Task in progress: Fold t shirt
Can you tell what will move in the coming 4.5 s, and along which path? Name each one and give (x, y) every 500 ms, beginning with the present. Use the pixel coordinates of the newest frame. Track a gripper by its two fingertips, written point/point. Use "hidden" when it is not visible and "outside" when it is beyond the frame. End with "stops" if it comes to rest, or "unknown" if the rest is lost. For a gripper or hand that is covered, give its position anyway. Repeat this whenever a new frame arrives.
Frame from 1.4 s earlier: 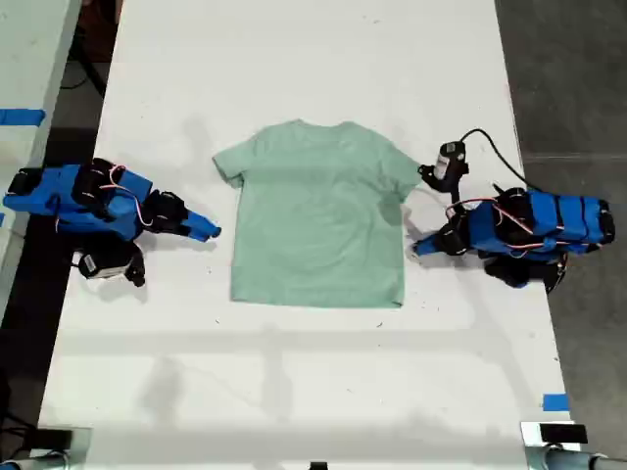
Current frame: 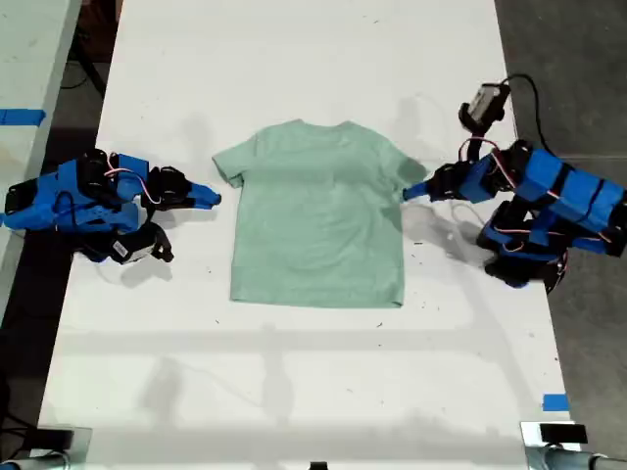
robot's right gripper: (431, 198)/(413, 194) (443, 176)/(422, 169) (431, 171)/(415, 166) (428, 150)/(426, 150) (367, 142)/(365, 142) (327, 182)/(323, 183) (337, 173)/(319, 174) (436, 175)/(430, 173) (425, 241)/(423, 241) (424, 239)/(421, 239)

